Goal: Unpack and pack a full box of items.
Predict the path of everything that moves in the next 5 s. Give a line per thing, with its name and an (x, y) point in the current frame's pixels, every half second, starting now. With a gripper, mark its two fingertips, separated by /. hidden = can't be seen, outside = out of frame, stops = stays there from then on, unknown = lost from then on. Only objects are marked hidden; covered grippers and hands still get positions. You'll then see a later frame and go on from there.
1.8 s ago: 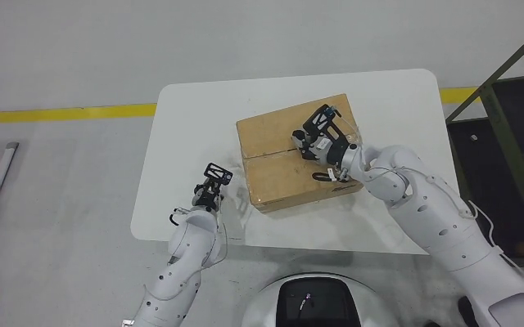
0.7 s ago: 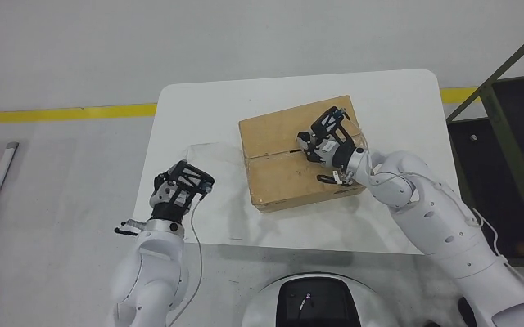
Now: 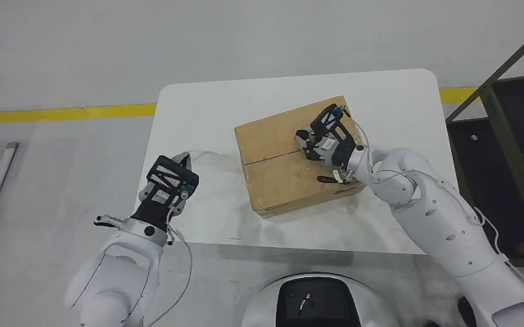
cardboard box: (299, 155) (300, 155) (301, 155) (303, 155) (310, 155) (323, 158) (334, 160) (330, 159) (323, 159) (319, 157) (315, 154)
clear tape strip: (214, 159) (269, 144) (297, 141) (315, 137) (320, 140) (325, 149) (329, 155) (325, 153) (316, 152) (314, 149) (311, 146)
robot's left gripper: (188, 154)/(189, 155) (236, 141)/(237, 141) (267, 129)/(267, 129) (288, 128)/(290, 129) (281, 118)/(315, 143) (263, 101)/(315, 142) (248, 98)/(301, 136) (243, 98)/(297, 136) (242, 99)/(295, 136) (239, 92)/(294, 130) (234, 74)/(293, 118)
robot's right gripper: (295, 137)/(295, 137) (295, 133)/(295, 133) (340, 112)/(340, 111) (377, 107)/(377, 107) (366, 121)/(366, 121) (380, 104)/(381, 104) (381, 87)/(381, 87) (422, 97)/(422, 97) (377, 142)/(378, 142) (389, 96)/(389, 96) (336, 124)/(337, 124)

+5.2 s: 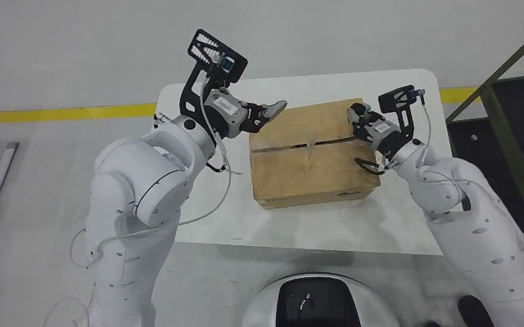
robot's left gripper: (227, 66)/(289, 109) (192, 122)/(247, 148) (170, 143)/(227, 162) (170, 143)/(228, 161) (170, 143)/(228, 162) (170, 143)/(228, 162) (167, 145)/(224, 162) (167, 145)/(224, 162) (167, 145)/(224, 162) (170, 145)/(227, 163) (171, 145)/(228, 163)
robot's right gripper: (348, 110)/(348, 110) (368, 105)/(385, 106) (346, 139)/(368, 127) (320, 157)/(352, 136) (320, 150)/(321, 149) (329, 141)/(329, 140) (313, 142)/(325, 135) (308, 158)/(320, 149) (317, 144)/(317, 144) (326, 147)/(326, 146) (320, 149)/(320, 148)

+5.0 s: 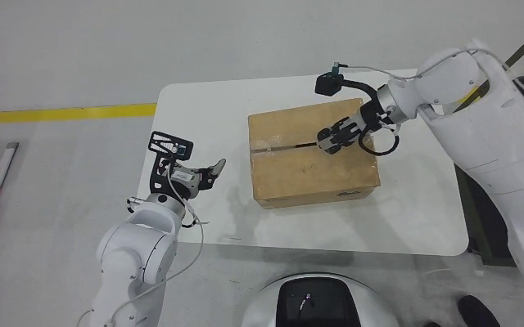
robot's left gripper: (171, 145)/(228, 163) (171, 145)/(228, 163) (185, 137)/(237, 156) (219, 141)/(219, 142) (251, 132)/(251, 133) (275, 135)/(276, 135) (282, 140)/(282, 140) (283, 139)/(284, 139) (284, 136)/(284, 136) (285, 137)/(286, 138) (290, 136)/(290, 136)

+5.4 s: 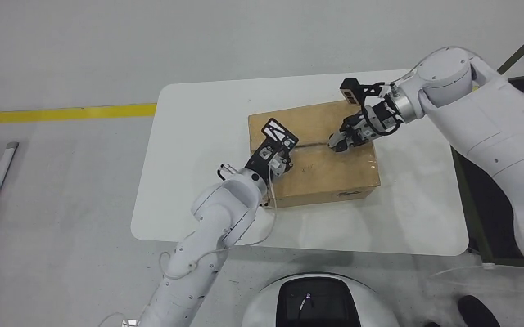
robot's left gripper: (290, 141)/(291, 141) (288, 140)/(288, 140) (289, 140)/(289, 140) (290, 139)/(290, 139) (256, 114)/(300, 145) (181, 125)/(240, 148) (174, 135)/(233, 156) (166, 138)/(225, 156) (178, 135)/(235, 155) stops
robot's right gripper: (327, 146)/(328, 147) (324, 143)/(329, 148) (339, 125)/(349, 140) (355, 111)/(356, 111) (356, 110)/(356, 110) (340, 91)/(341, 91) (326, 87)/(327, 87) (262, 136)/(262, 136) (265, 146)/(265, 146) (282, 149)/(282, 149) (304, 142)/(304, 142)

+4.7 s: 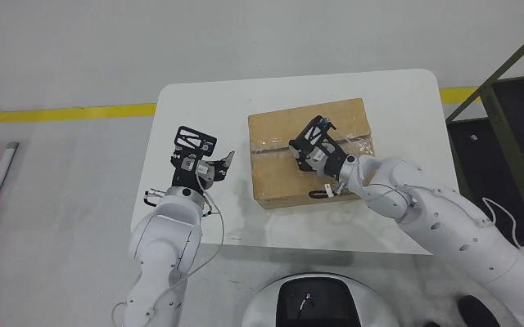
cardboard box: (313, 153) (313, 153) (313, 153) (313, 153) (312, 153) (294, 155) (290, 155) stops
clear tape strip: (311, 146) (311, 146) (311, 146) (311, 146) (311, 146) (294, 147) (290, 147) stops
robot's left gripper: (179, 134)/(237, 155) (179, 134)/(237, 155) (179, 134)/(237, 155) (179, 134)/(237, 155) (179, 134)/(237, 155) (183, 134)/(241, 157) (183, 136)/(244, 163) stops
robot's right gripper: (289, 146)/(290, 146) (312, 141)/(313, 140) (336, 138)/(337, 138) (370, 132)/(371, 131) (385, 140)/(386, 140) (358, 137)/(359, 137) (341, 125)/(341, 124) (321, 136)/(321, 136) (367, 92)/(367, 92) (434, 96)/(451, 88) (411, 116)/(488, 81)

